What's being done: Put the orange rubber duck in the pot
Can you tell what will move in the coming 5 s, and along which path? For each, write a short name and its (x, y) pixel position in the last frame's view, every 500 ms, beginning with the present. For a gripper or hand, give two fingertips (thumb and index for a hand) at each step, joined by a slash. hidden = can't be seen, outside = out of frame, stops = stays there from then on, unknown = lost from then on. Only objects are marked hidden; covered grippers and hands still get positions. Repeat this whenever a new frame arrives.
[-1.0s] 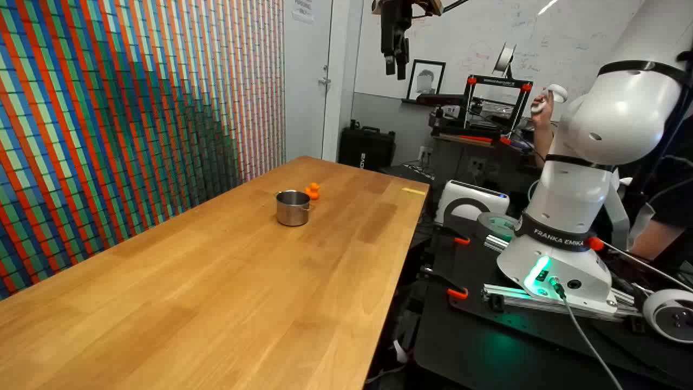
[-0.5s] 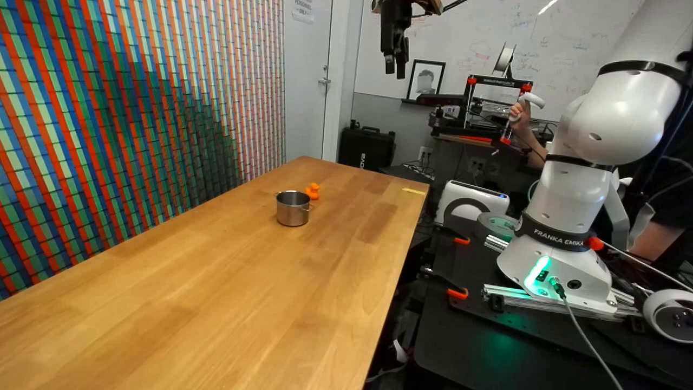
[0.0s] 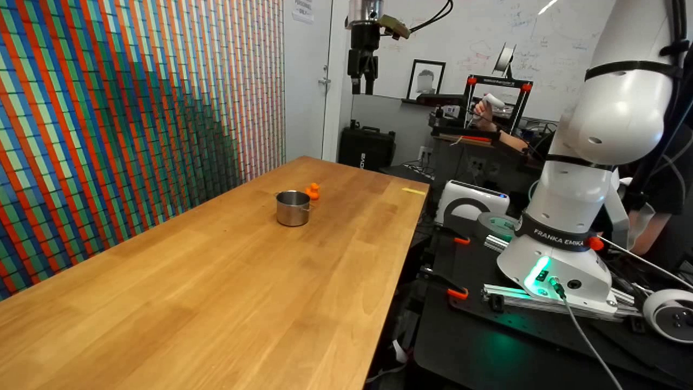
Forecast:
orange rubber duck: (312, 192) (312, 192) (312, 192) (312, 192) (312, 192) (311, 190) (305, 180) (300, 158) (300, 169) (289, 186) (292, 200)
white VR controller: (488, 105) (465, 125) (453, 142) (449, 144) (447, 144) (448, 139) (461, 119) (465, 120) (448, 132) (444, 129) (470, 107)
human hand: (488, 101)/(480, 103) (464, 128)/(455, 128) (451, 140)/(443, 141) (447, 142)/(439, 143) (445, 142)/(436, 143) (446, 137)/(437, 138) (459, 119)/(450, 120) (463, 120)/(454, 121) (448, 133)/(440, 135) (444, 133)/(436, 134) (470, 107)/(461, 110)
gripper: (370, 94)/(358, 95) (347, 127)/(335, 131) (336, 156)/(326, 164) (329, 173)/(319, 184) (320, 185)/(310, 196) (314, 192)/(309, 197) (310, 183)/(305, 188) (307, 160)/(302, 162) (308, 172)/(302, 174) (296, 187)/(290, 190) (300, 172)/(287, 178)

